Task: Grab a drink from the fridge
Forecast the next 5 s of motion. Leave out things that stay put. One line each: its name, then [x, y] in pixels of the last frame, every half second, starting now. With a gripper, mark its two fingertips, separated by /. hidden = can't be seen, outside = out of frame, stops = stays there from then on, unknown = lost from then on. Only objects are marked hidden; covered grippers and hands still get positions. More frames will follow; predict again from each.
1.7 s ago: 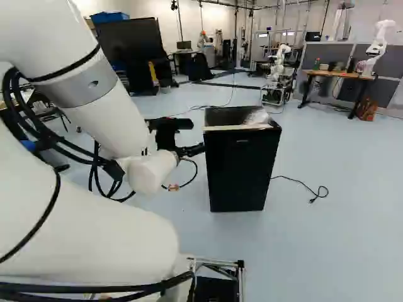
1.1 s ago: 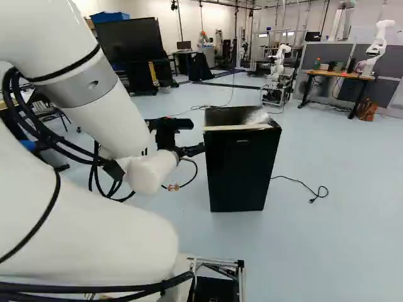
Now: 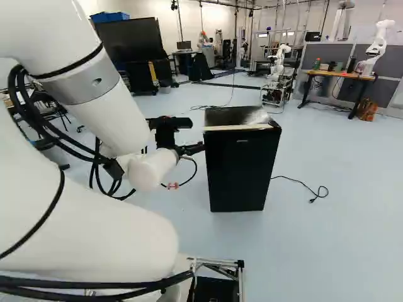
robot gripper: [205, 144]/[175, 133] [202, 141]/[172, 131] [199, 139]/[171, 129] [199, 139]/[171, 129] [201, 139]/[173, 130] [204, 140]/[176, 132] [209, 142]/[184, 134] [214, 145]/[190, 137] [218, 146]/[195, 136] [219, 143]/[198, 133] [218, 140]/[198, 130]

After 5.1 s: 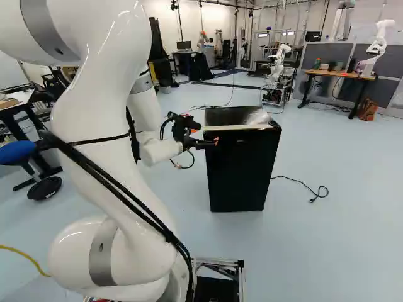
robot gripper: [218, 140]/[198, 130] [218, 140]/[198, 131] [217, 142]/[199, 132] [218, 143]/[201, 132] [219, 145]/[203, 133] [219, 145]/[203, 132] [218, 144]/[203, 132] [218, 144]/[202, 132] [218, 146]/[203, 133] [218, 148]/[203, 135] [216, 151]/[200, 137]

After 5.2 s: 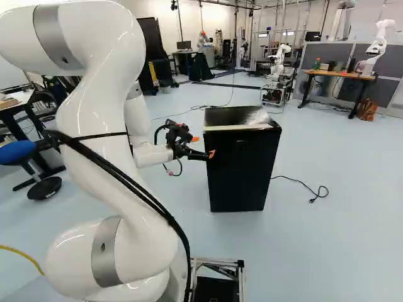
black fridge door: [240, 169] [240, 169] [240, 169] [240, 169] [240, 169] [240, 169] [241, 171] [242, 175] [243, 177] [244, 178] [245, 181]
robot gripper: [215, 152]/[199, 138] [213, 150]/[198, 137] [212, 148]/[197, 135] [212, 147]/[197, 134] [214, 146]/[199, 133] [216, 146]/[202, 133] [216, 151]/[204, 136] [216, 156]/[204, 140] [216, 161]/[206, 144] [219, 170]/[209, 151] [225, 180]/[217, 158]

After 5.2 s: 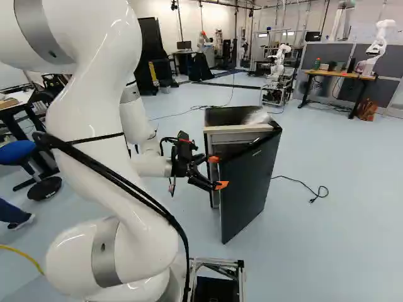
black fridge door: [246, 182] [251, 186] [257, 189] [264, 192] [267, 193] [269, 194] [274, 195] [283, 197] [289, 197] [292, 197] [294, 196]
robot gripper: [228, 183]/[220, 160] [238, 194]/[234, 167] [249, 200]/[250, 171] [254, 208]/[256, 178] [261, 210]/[266, 179] [268, 212]/[275, 180] [278, 212]/[288, 180] [291, 211]/[304, 180] [300, 207]/[313, 176] [304, 198]/[310, 167] [302, 188]/[301, 158]

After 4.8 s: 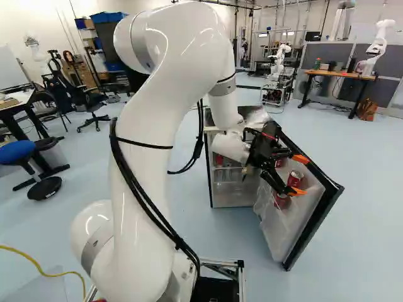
robot gripper: [305, 193]/[309, 162] [298, 180]/[289, 153] [289, 172]/[274, 150] [277, 167]/[255, 152] [266, 166]/[244, 154] [258, 166]/[234, 157] [253, 166]/[228, 159] [249, 166]/[225, 162] stops

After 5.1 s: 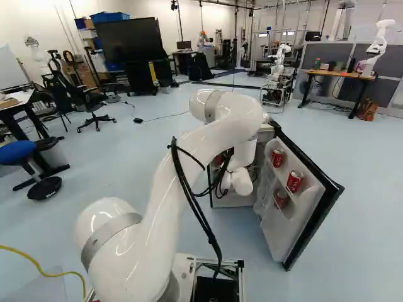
robot gripper: [248, 164]/[227, 163] [247, 164]/[227, 162] [246, 165]/[227, 163] [246, 168]/[227, 167] [246, 172]/[227, 171] [246, 172]/[227, 171] [246, 172]/[227, 171] [245, 171]/[227, 170] [244, 170]/[226, 169] stops

